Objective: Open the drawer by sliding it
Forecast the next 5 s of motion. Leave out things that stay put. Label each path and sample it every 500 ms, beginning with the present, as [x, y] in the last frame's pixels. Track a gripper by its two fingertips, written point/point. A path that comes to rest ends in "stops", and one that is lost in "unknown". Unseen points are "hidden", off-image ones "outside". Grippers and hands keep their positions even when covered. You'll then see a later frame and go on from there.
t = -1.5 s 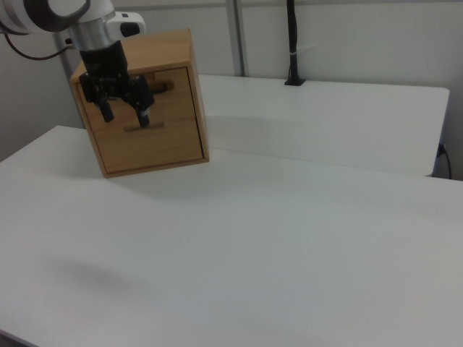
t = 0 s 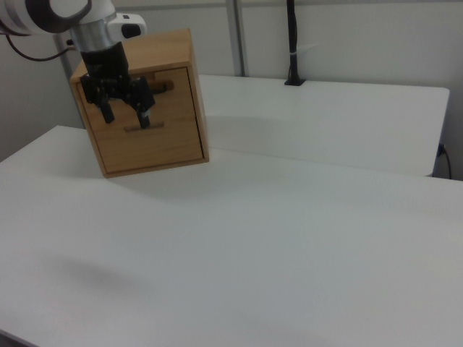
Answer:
wooden drawer with black handle: [137, 90] [137, 90] [137, 90] [137, 90] [137, 90] [138, 91] [138, 92] [137, 98] [135, 109] [133, 120] [131, 124]
gripper: [146, 126]/[114, 122] [150, 130]/[120, 123] [144, 119]/[129, 101] [141, 106]/[138, 83] [137, 103]/[137, 85] [137, 105]/[137, 88] [138, 101]/[138, 96] [138, 106]/[138, 101] [144, 117]/[144, 113] [145, 131]/[144, 128] [148, 143]/[146, 135]

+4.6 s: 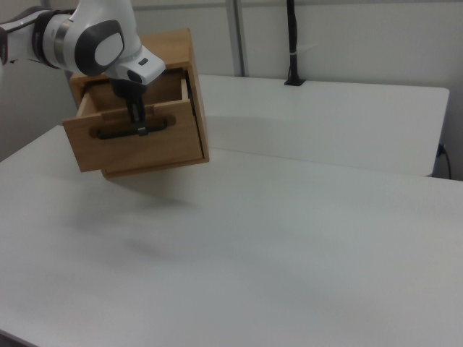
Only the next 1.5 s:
gripper: [145, 134]/[144, 131] [150, 145]/[147, 133] [148, 128]/[142, 104] [121, 122]/[108, 106]

